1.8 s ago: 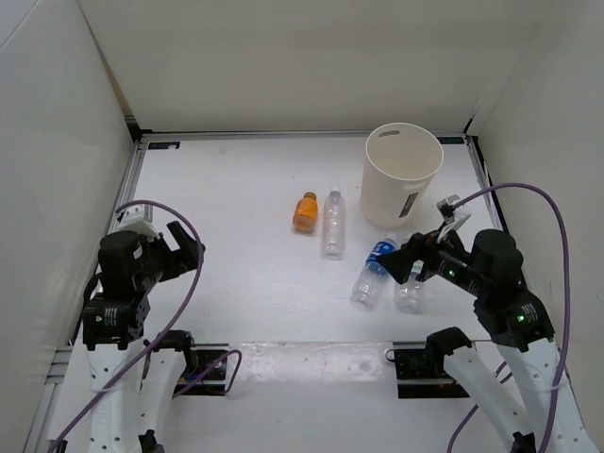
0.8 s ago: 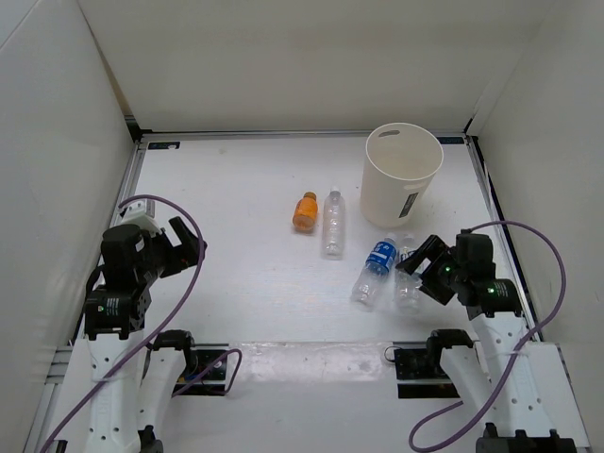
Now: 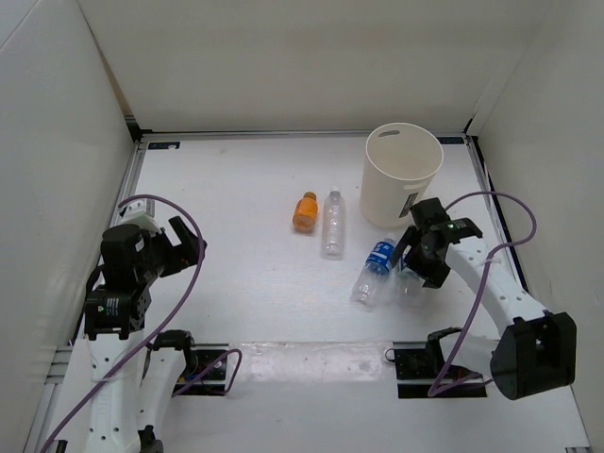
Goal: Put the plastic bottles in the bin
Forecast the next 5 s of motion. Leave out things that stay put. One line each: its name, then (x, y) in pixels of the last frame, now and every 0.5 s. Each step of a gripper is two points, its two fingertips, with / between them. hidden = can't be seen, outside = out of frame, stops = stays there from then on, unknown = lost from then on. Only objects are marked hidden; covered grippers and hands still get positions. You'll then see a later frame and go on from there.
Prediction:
clear bottle with small label: (408, 273) (411, 272) (414, 271) (427, 261) (461, 209) (440, 137) hidden hidden hidden hidden hidden
robot's left gripper: (172, 251)/(205, 240) (172, 251)/(204, 240) (172, 251)/(204, 240) (172, 251)/(204, 241) (172, 252)/(204, 241) (172, 252)/(204, 240) (172, 251)/(205, 240) (173, 251)/(205, 240) (173, 251)/(205, 240) (175, 251)/(207, 239) (212, 231)/(239, 223)
robot's right gripper: (395, 267)/(423, 284) (404, 267)/(432, 282) (403, 270)/(425, 281) (412, 265)/(432, 277) (450, 203)/(471, 219) (426, 101)/(449, 114) (403, 127)/(425, 138) (399, 142)/(429, 155) (434, 147)/(468, 164) (440, 249)/(476, 264) (437, 256)/(474, 268)

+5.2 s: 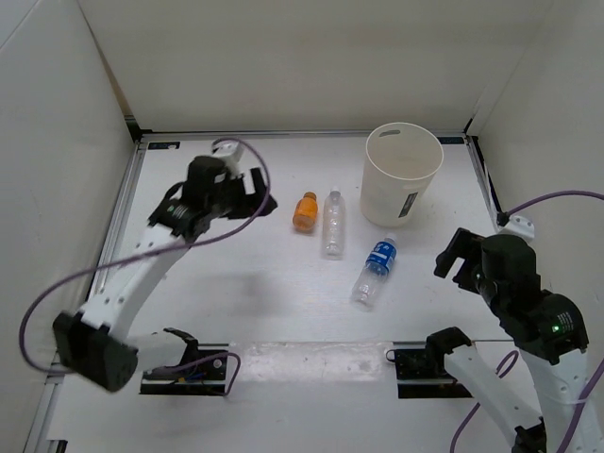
small orange bottle: (305, 212) (305, 212) (305, 212) (304, 210) (304, 210) (303, 208) (317, 170) (358, 132) (390, 127) (399, 143) (398, 170)
robot's left gripper: (244, 206)/(274, 203) (271, 196)/(300, 198) (285, 201)/(313, 206) (290, 211)/(313, 215) (292, 215)/(311, 218) (291, 216)/(310, 219) (295, 187)/(315, 190) (346, 120)/(364, 129) (377, 143)/(393, 148) (386, 141)/(407, 148) (333, 147)/(362, 154)

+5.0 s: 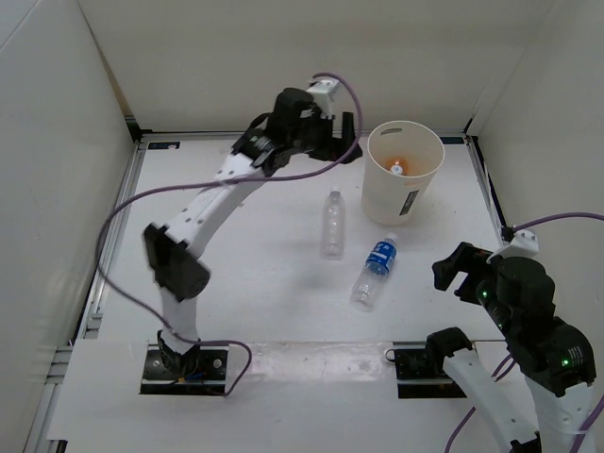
clear unlabelled bottle: (333, 223) (333, 223) (333, 223) (333, 223) (334, 221) (330, 208) (361, 172) (404, 128) (411, 124) (406, 150) (404, 148)
robot's left gripper: (332, 147)/(362, 153) (268, 201)/(299, 203) (288, 227)/(317, 228) (318, 211)/(346, 213) (325, 218)/(350, 220) (321, 219)/(340, 219) (341, 122)/(362, 127) (392, 123)/(410, 132) (396, 116)/(422, 130) (365, 138)/(393, 154) (357, 214)/(383, 231)

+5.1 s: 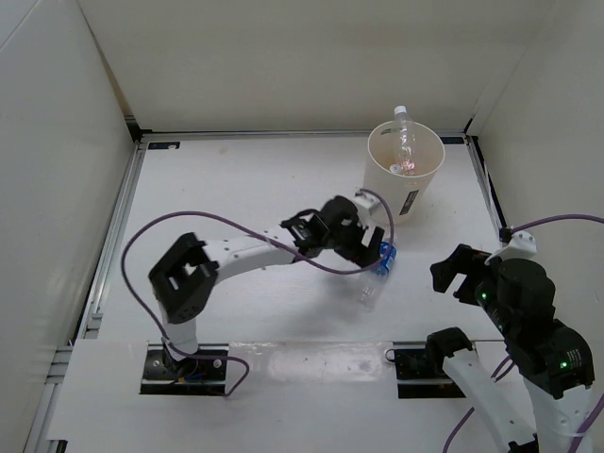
clear unlabelled bottle: (404, 148) (404, 148) (404, 148) (404, 148) (404, 148) (403, 157) (404, 165) (406, 174) stops
blue-labelled bottle: (377, 272) (378, 270) (383, 274) (379, 242) (401, 127) (419, 144) (412, 161) (401, 162) stops
robot's left gripper: (355, 244)/(379, 260) (367, 263)/(391, 278) (380, 270)/(396, 279) (375, 239)/(388, 254) (397, 99)/(414, 111) (416, 137)/(436, 152) (403, 140)/(428, 158) (338, 116)/(373, 134) (194, 215)/(234, 221) (148, 237)/(189, 233) (149, 247)/(189, 238)
robot's right gripper: (432, 265)/(467, 272) (431, 265)/(466, 272) (431, 266)/(466, 273) (432, 266)/(467, 273) (433, 266)/(468, 273) (433, 267)/(467, 273) (434, 266)/(468, 273) (434, 266)/(468, 273) (424, 268)/(458, 272) stops

